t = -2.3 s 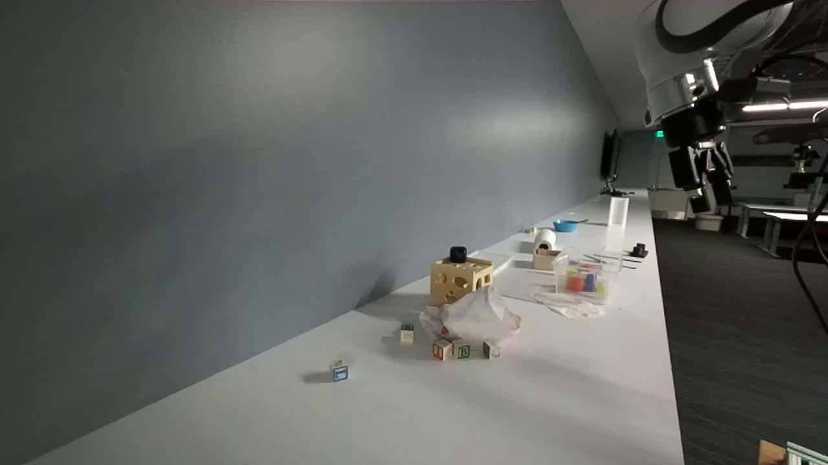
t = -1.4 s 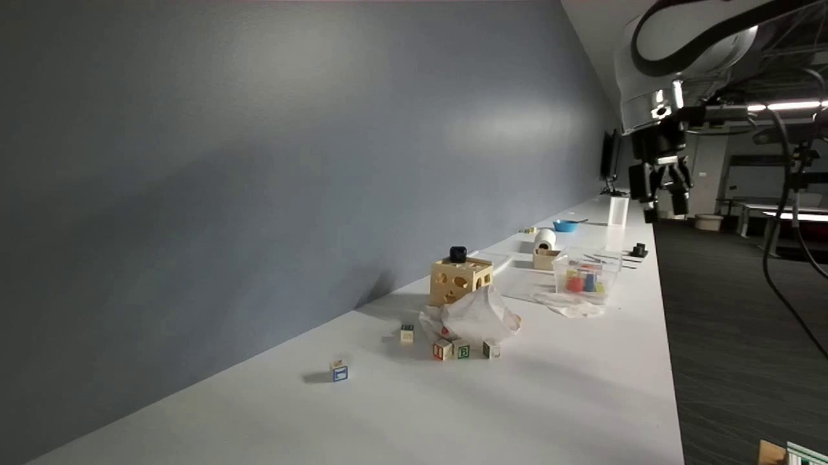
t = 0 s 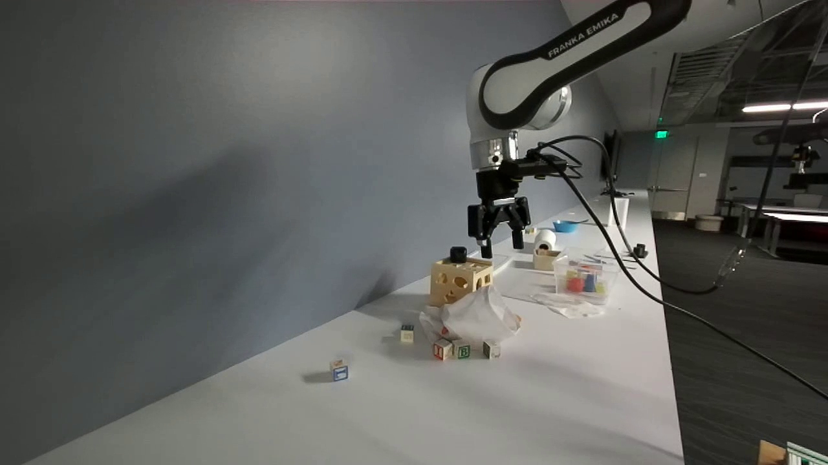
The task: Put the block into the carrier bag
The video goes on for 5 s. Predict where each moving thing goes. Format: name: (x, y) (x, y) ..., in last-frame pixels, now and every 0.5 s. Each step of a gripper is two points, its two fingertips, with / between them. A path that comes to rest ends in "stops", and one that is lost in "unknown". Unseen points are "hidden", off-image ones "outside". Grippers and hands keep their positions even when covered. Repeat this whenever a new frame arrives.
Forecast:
gripper: (518, 248)/(489, 257) (515, 252)/(482, 260) (485, 284)/(442, 287) (478, 312)/(436, 317) (484, 316)/(446, 327) (479, 316)/(440, 324) (468, 328)/(429, 332) (468, 335)/(430, 340) (458, 336)/(422, 337) (464, 340)/(427, 343) (476, 335)/(439, 341)

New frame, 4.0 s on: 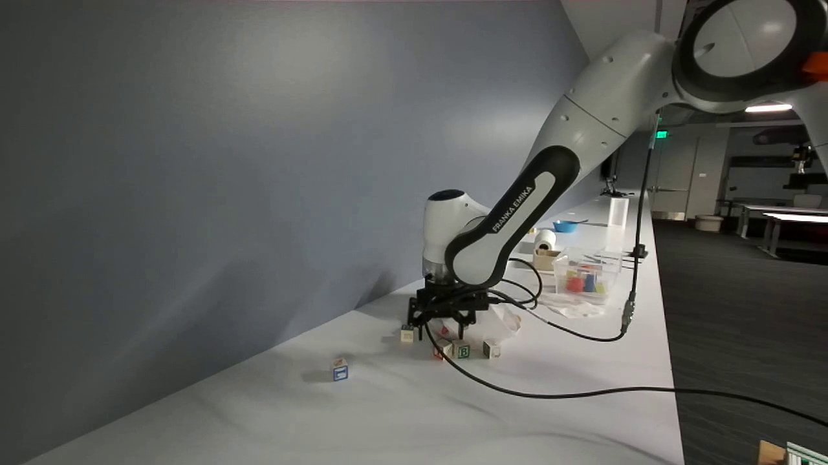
green letter block: (462, 349) (464, 349) (466, 350) (467, 350) (467, 350) (467, 350) (467, 349) (467, 348) (466, 347) (465, 345) (474, 328)
gripper: (458, 336)/(422, 337) (464, 340)/(427, 343) (476, 335)/(439, 341) (479, 338)/(441, 344) (477, 341)/(439, 346) (471, 344)/(433, 346) (473, 347)/(436, 347) (477, 349)/(439, 349) (479, 353)/(451, 353) (472, 350)/(458, 351) (482, 332)/(467, 333)

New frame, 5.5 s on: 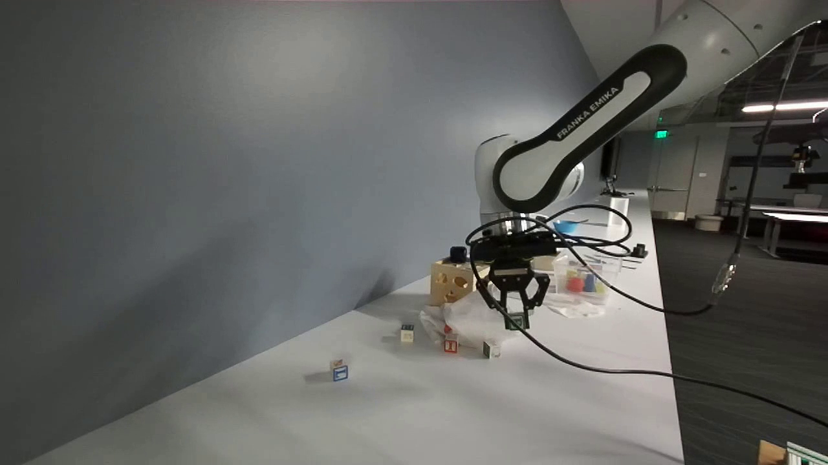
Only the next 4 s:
green letter block: (515, 320) (538, 319) (554, 324) (562, 322) (547, 303) (512, 288) hidden hidden hidden
gripper: (526, 325)/(509, 326) (550, 327)/(534, 326) (552, 325)/(537, 325) (583, 329)/(568, 331) (562, 305)/(549, 305) (511, 291)/(497, 286) (489, 283)/(461, 265) (495, 280)/(463, 262) (521, 286)/(482, 275)

